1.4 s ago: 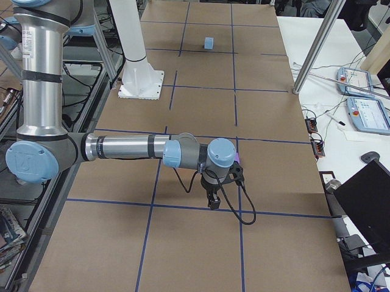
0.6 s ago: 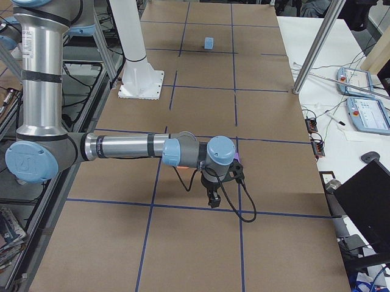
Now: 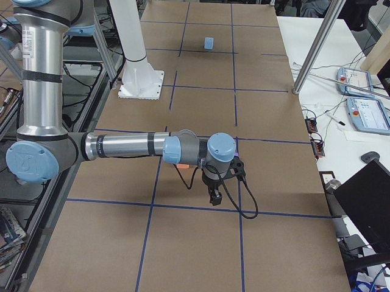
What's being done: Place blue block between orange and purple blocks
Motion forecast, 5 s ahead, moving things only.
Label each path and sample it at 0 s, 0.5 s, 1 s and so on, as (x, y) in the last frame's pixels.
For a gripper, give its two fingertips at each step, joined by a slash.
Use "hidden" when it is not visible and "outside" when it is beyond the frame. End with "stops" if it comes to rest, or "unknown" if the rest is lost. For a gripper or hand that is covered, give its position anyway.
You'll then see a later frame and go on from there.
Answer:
light blue block: (209, 43) (209, 43) (209, 43) (209, 43) (211, 41) (212, 47) (211, 63) (210, 80) (210, 83) stops
left gripper: outside outside outside (210, 42)/(210, 46) (211, 41)/(211, 44) (212, 47)/(212, 50) (212, 63)/(212, 67) (211, 79)/(211, 83) (214, 72)/(214, 76) (220, 54)/(220, 58) (226, 36)/(226, 39)
right gripper: (216, 205)/(213, 200) (215, 205)/(213, 200) (215, 206)/(213, 200) (214, 207)/(213, 201) (214, 206)/(212, 201) (214, 206)/(212, 201) (215, 206)/(212, 200) (215, 205)/(213, 200) (219, 191)/(217, 186) (225, 166)/(225, 162) (230, 141)/(234, 138)

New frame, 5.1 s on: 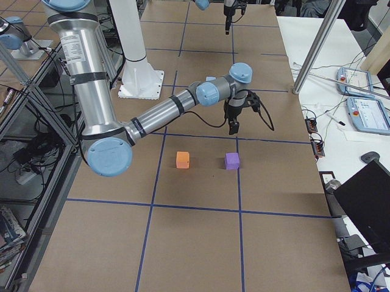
light blue block: (210, 83) (210, 83) (210, 83) (210, 83) (210, 83) (210, 83) (212, 86) (219, 97) (219, 114) (214, 136) (210, 150)
right gripper: (232, 134)/(236, 131) (223, 113)/(225, 110) (213, 92)/(214, 88) (208, 80)/(208, 77) (209, 82)/(209, 79) (211, 85)/(211, 81) (214, 90)/(213, 86) (221, 101)/(221, 96) (221, 118)/(221, 113) (217, 141)/(216, 135) (212, 156)/(211, 150)

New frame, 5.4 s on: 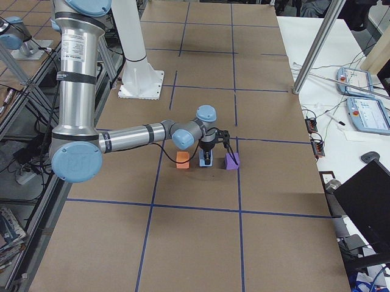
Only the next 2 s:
right gripper: (208, 164)/(207, 158) (212, 172)/(211, 166) (216, 180)/(214, 174) (212, 195)/(210, 189) (205, 214)/(203, 207)

